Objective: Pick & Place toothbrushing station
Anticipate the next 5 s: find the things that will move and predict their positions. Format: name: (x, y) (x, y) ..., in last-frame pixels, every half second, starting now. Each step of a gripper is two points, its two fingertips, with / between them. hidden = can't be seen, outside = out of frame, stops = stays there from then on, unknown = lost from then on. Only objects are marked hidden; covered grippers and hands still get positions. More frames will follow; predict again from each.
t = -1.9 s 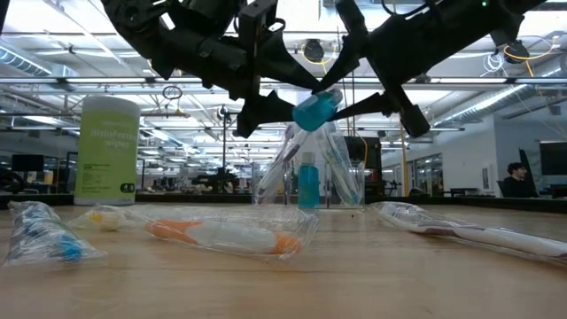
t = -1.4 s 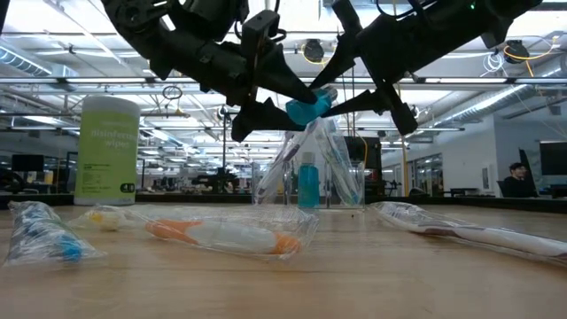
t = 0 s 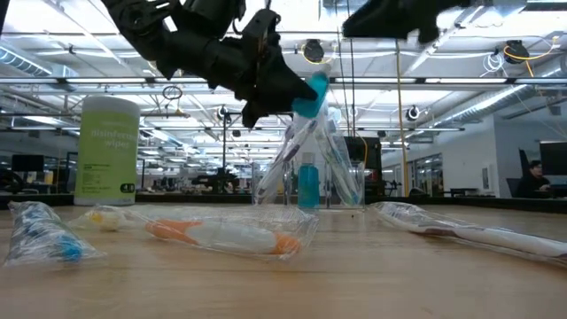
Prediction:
small blue mouthwash bottle: (312, 92) (315, 37) (313, 56) (313, 58) (312, 60) (310, 67) (310, 82) (318, 112) (319, 123) (320, 134) (322, 145)
robot's left gripper: (311, 108)/(314, 98) (318, 52)/(319, 45) (314, 73)/(315, 66) (313, 73)/(315, 67) (313, 76)/(314, 70) (310, 83)/(311, 76) (306, 94)/(308, 87) (280, 127)/(291, 123) (276, 115)/(285, 109) stops
robot's right gripper: (344, 33)/(344, 26) outside (338, 27)/(337, 44) (306, 33)/(307, 51) (305, 38)/(305, 47) (304, 45)/(305, 52) (304, 57)/(304, 64) (314, 96)/(318, 100) (314, 109)/(321, 111) (314, 127)/(321, 130) (314, 131)/(322, 134)

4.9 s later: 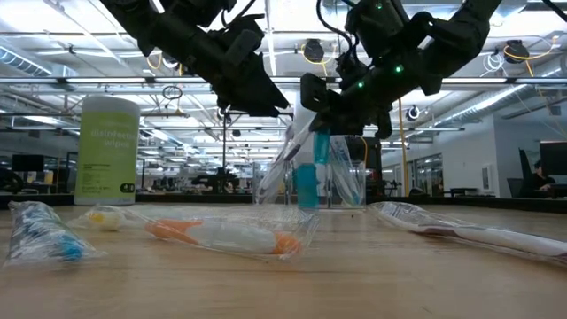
small blue mouthwash bottle: (322, 143) (322, 156) (322, 169) (322, 182) stops
robot's right gripper: (314, 131)/(322, 134) (315, 133)/(323, 136) (312, 136)/(321, 140) (308, 146)/(321, 150) (306, 111)/(316, 116) (383, 126)/(389, 135) outside outside outside outside outside

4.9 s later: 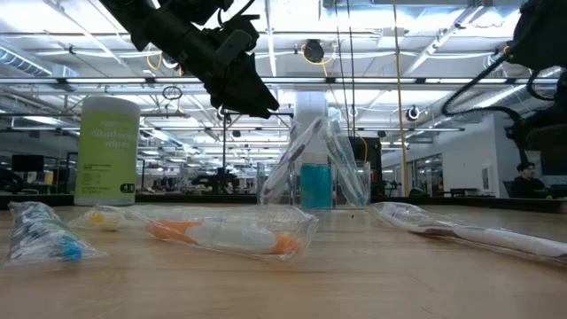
wrapped blue toothbrush: hidden (404, 123) (373, 102) (346, 116) (345, 150) (345, 156) stops
robot's left gripper: (270, 115)/(277, 107) (269, 116)/(276, 108) (269, 116)/(276, 108) (269, 116)/(276, 108) (269, 116)/(276, 108) (269, 116)/(276, 109) (268, 117)/(275, 110) (265, 121)/(272, 111) (254, 111)/(253, 84) (135, 124)/(128, 73) outside/(37, 147)
robot's right gripper: outside (413, 135)/(414, 136) (340, 38)/(341, 39) (336, 85)/(337, 86) (330, 124)/(331, 124) (333, 134)/(334, 134) (332, 133)/(339, 134) (341, 105)/(348, 107) (343, 94)/(350, 97) (339, 92)/(345, 96) (339, 91)/(344, 95)

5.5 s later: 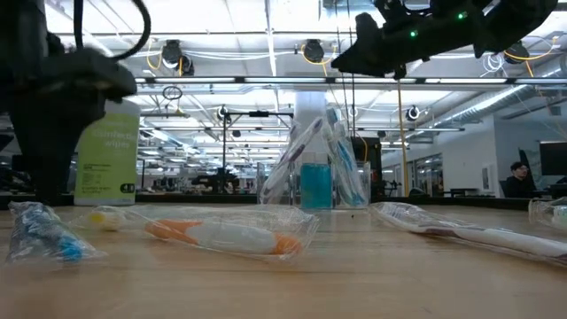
wrapped blue toothbrush: (48, 234) (39, 232) (28, 224) (24, 215) (44, 183) (154, 91) (248, 70) (276, 109) (287, 150) (286, 156) (285, 159)
robot's left gripper: outside/(44, 201) outside/(53, 228) (3, 233)/(29, 232) (12, 230)/(19, 230) (57, 191)/(60, 191) (179, 67)/(181, 66) (264, 36)/(266, 34) (298, 85)/(299, 85) (298, 126)/(299, 125) (292, 140)/(298, 140) (292, 147)/(299, 146)
robot's right gripper: (333, 68)/(340, 72) (334, 51)/(341, 56) (334, 53)/(340, 58) (333, 56)/(340, 60) (333, 59)/(340, 63) (333, 59)/(340, 64) (336, 86)/(343, 91) (339, 108)/(343, 114) (341, 109)/(345, 117) (338, 103)/(341, 110) (334, 95)/(338, 103)

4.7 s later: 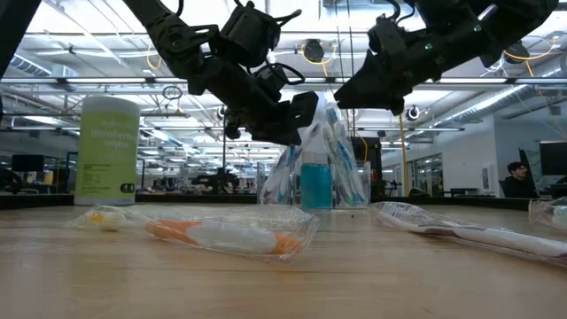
wrapped blue toothbrush: (285, 158) (285, 159) (289, 146) stops
wrapped green toothbrush: (553, 214) (553, 214) (553, 214) (553, 214) (553, 214) (553, 214) (553, 214) (553, 214) (554, 214) (549, 217) (456, 161)
robot's left gripper: (294, 142)/(301, 141) (293, 147)/(299, 146) (289, 133)/(295, 132) (277, 115)/(283, 113) (266, 138)/(271, 137) (221, 99)/(223, 96) (213, 94)/(215, 92) (215, 92)/(218, 91) (216, 91)/(219, 90) (217, 91)/(220, 89) (201, 100)/(204, 100)
robot's right gripper: (336, 99)/(339, 107) (334, 95)/(338, 103) (334, 94)/(337, 102) (331, 87)/(335, 96) (333, 93)/(336, 100) (346, 84)/(345, 100) (408, 71)/(408, 94) outside outside outside (507, 209)/(505, 211)

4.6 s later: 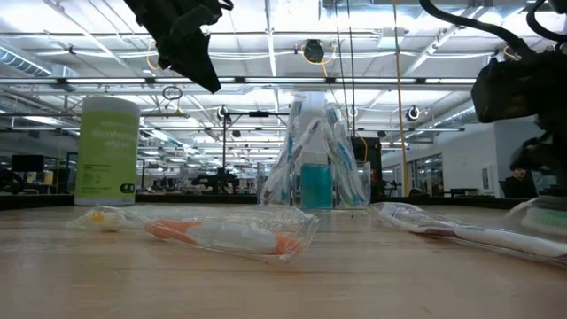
wrapped green toothbrush: (547, 218) (433, 146) (318, 75) (319, 88) (349, 120) (353, 142) (348, 155) stops
wrapped orange toothbrush: (202, 230) (202, 230) (202, 230) (202, 230) (202, 230) (202, 230) (202, 230) (202, 230) (202, 230) (200, 231) (189, 231)
robot's left gripper: (217, 91)/(220, 89) (192, 104)/(194, 104) (184, 106)/(186, 107) (181, 59)/(182, 56) (181, 43)/(183, 39) (183, 40)/(185, 36) (183, 40)/(185, 36) (185, 57)/(186, 53) (188, 105)/(189, 100) (173, 175)/(165, 172) (147, 212)/(127, 210)
robot's right gripper: outside (447, 180)/(447, 182) (289, 19)/(289, 20) (316, 54)/(316, 54) (347, 95)/(348, 95) (349, 119)/(349, 119) (347, 137)/(348, 138) (341, 113)/(347, 118) (341, 74)/(345, 84) stops

